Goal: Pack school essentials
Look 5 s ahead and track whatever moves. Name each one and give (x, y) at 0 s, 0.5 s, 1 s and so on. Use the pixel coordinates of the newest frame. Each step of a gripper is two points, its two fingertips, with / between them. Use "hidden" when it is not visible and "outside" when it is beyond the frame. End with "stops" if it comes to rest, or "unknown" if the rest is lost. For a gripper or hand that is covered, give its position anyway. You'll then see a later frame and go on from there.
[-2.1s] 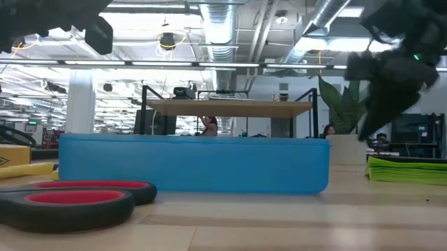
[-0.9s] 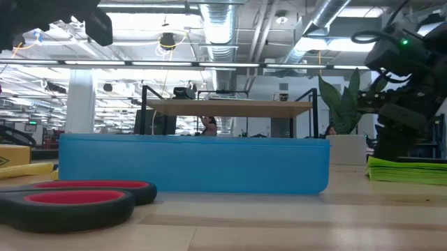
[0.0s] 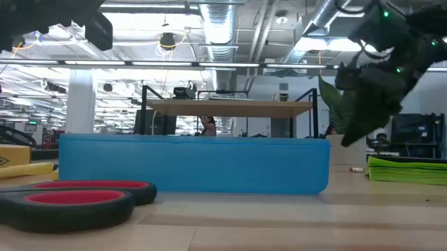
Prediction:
robot's left gripper: outside outside outside outside (129, 25)/(122, 13) (131, 78)/(127, 69) (93, 128)/(89, 124) (73, 157)/(63, 157) (90, 164)/(79, 166) (106, 146)/(91, 149) (96, 172)/(68, 179)
robot's right gripper: (342, 141)/(342, 141) (331, 123)/(331, 126) (333, 122)/(332, 126) (335, 121)/(334, 126) (333, 118)/(332, 123) (338, 119)/(336, 124) stops

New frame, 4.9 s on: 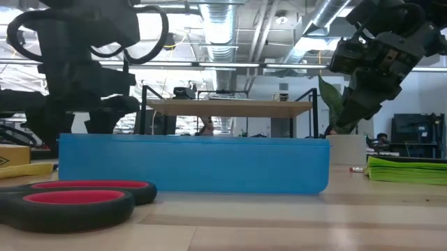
blue plastic pencil case: (194, 164) (236, 164) (261, 164) (261, 164) (256, 159) (241, 157) (234, 163) stops
yellow highlighter: hidden hidden (116, 141) (166, 102) (219, 106) hidden hidden hidden hidden hidden hidden
robot's left gripper: (100, 166)/(72, 174) (77, 173)/(71, 174) (63, 159)/(62, 159) (155, 83)/(155, 83) (203, 144)/(202, 143) (188, 154)/(184, 156) (177, 111)/(172, 110) (120, 102)/(101, 100) (51, 139)/(24, 134) (35, 114)/outside outside

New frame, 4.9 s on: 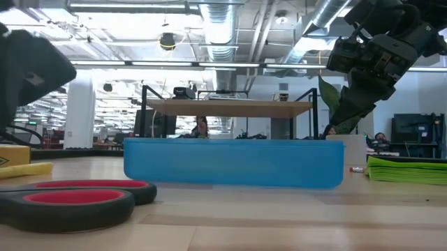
black and red scissors: (38, 203) (38, 203) (41, 202) (49, 198) (64, 190) (71, 187) (71, 188) (70, 188) (67, 188) (77, 162) (134, 112)
yellow highlighter: (17, 171) (17, 171) (17, 171) (17, 171) (55, 167) (102, 162) (116, 161) (116, 161) hidden hidden (116, 161)
robot's left gripper: (4, 123)/outside outside outside outside (26, 189)/(9, 194) (25, 187)/(7, 192) (113, 131)/(78, 131) (135, 185)/(105, 196) (117, 198)/(106, 202) (134, 145)/(134, 145) (175, 82)/(174, 82)

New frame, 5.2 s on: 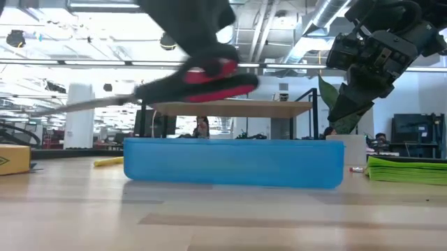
yellow highlighter: (116, 161) (116, 161) (116, 161) (116, 161) (116, 161) (116, 161) (116, 161) (106, 161) (99, 160) (94, 160) (89, 160)
robot's left gripper: (216, 76)/(216, 76) (276, 83)/(276, 83) (284, 101)/(284, 101) (240, 84)/(237, 83) (162, 96)/(162, 97) (121, 140)/(128, 142) (116, 160)/(128, 165) (120, 166)/(122, 167) (124, 160)/(125, 160) (141, 138)/(141, 138) (103, 130)/(103, 130)

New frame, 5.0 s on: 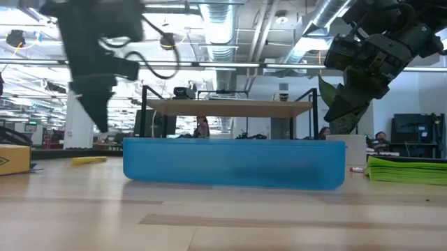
yellow highlighter: (89, 160) (90, 160) (103, 161) (106, 161) (103, 161) (102, 158) (102, 155) (118, 161) (129, 165) (127, 165) (124, 165)
robot's left gripper: (103, 130)/(103, 130) (74, 155)/(80, 156) (89, 158)/(100, 158) (100, 151)/(112, 149) (93, 166)/(106, 166) (91, 167)/(96, 168) (96, 162)/(96, 162) (114, 135)/(114, 135) (120, 140)/(121, 140) (104, 173)/(112, 176) (108, 175)/(109, 175)

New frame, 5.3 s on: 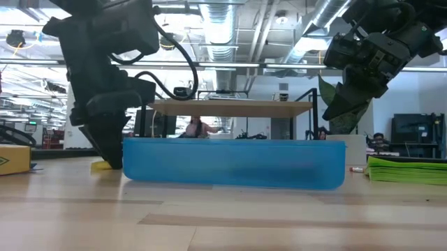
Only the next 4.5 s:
yellow highlighter: (122, 165) (134, 164) (143, 164) (142, 164) (141, 163) (140, 163) (114, 163) (113, 163) (121, 163) (127, 162)
robot's left gripper: (112, 169)/(112, 169) (111, 157)/(111, 157) (120, 145)/(120, 145) (136, 142)/(133, 144) (151, 142)/(141, 145) (146, 171)/(135, 176) (140, 176)/(139, 176) (145, 163)/(144, 163) (138, 152)/(138, 152) (150, 116)/(150, 116)
robot's right gripper: (325, 114)/(324, 118) (325, 114)/(324, 118) (325, 114)/(324, 118) (325, 113)/(323, 118) (325, 113)/(323, 118) (326, 114)/(324, 119) (324, 115)/(323, 118) (322, 115)/(321, 118) (322, 115)/(321, 118) (320, 105)/(319, 110)

